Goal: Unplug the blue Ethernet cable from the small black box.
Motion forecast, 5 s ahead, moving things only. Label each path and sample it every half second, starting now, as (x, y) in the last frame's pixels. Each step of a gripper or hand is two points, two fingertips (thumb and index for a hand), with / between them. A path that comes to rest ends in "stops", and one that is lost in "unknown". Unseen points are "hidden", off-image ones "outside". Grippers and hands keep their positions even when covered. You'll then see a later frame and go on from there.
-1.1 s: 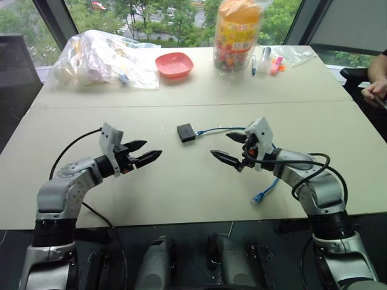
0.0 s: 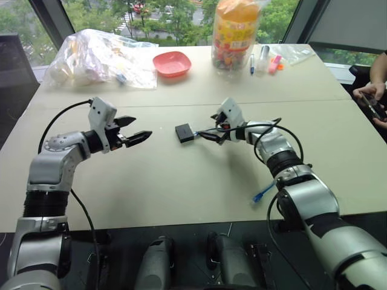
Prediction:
small black box: (186, 133) (180, 134) (187, 117) (179, 97) (178, 98) (176, 93) (178, 90) (185, 95) (186, 99) (186, 100) (189, 104)
blue Ethernet cable: (253, 153) (247, 152) (251, 150) (248, 138) (246, 138) (244, 136) (247, 133) (254, 138) (255, 140) (258, 140) (267, 142)
left gripper: (152, 132)/(136, 118) (146, 144)/(128, 132) (152, 117)/(138, 111) (173, 98)/(171, 97) (177, 92)/(175, 95) (175, 87)/(173, 91) (179, 83)/(177, 87) (186, 89)/(184, 93) (187, 92)/(185, 96) (187, 93)/(184, 97) (191, 99)/(188, 100)
right gripper: (197, 133)/(211, 117) (189, 138)/(193, 131) (199, 125)/(200, 122) (194, 104)/(195, 101) (194, 110)/(198, 103) (201, 123)/(211, 108) (200, 108)/(207, 108) (195, 103)/(199, 101) (198, 102)/(200, 100) (198, 103)/(200, 101) (211, 108)/(213, 106)
hand on the left: (360, 92)/(362, 99) (351, 89)/(354, 96) (360, 95)/(363, 101) (359, 94)/(363, 101) (363, 96)/(364, 103) (369, 103)/(363, 108) (369, 105)/(360, 106) (376, 109)/(361, 106) stops
hand on the right: (385, 112)/(374, 119) (380, 111)/(365, 114) (380, 108)/(377, 119) (380, 107)/(374, 119) (382, 109)/(374, 120) (384, 116)/(377, 124) (384, 118)/(375, 122) stops

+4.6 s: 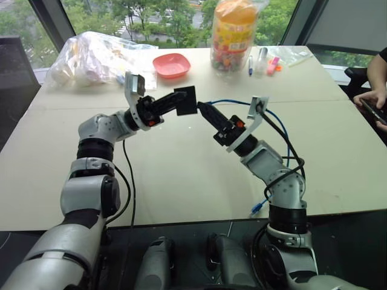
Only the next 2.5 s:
small black box: (185, 100) (191, 105) (196, 109) (200, 115) (201, 121) (199, 127)
blue Ethernet cable: (260, 140) (269, 143) (278, 146) stops
left gripper: (186, 94)/(184, 97) (193, 100)/(189, 101) (199, 107)/(194, 104) (203, 114)/(198, 109) (206, 122)/(197, 112) (207, 127)/(191, 111)
right gripper: (197, 104)/(199, 101) (215, 109)/(217, 107) (232, 115)/(234, 113) (232, 120)/(241, 117) (225, 129)/(241, 126) (231, 126)/(247, 124)
hand on the left: (376, 109)/(362, 105) (377, 107)/(363, 105) (377, 106)/(365, 105) (374, 102)/(367, 105) (368, 97)/(368, 105) (366, 97)/(367, 105)

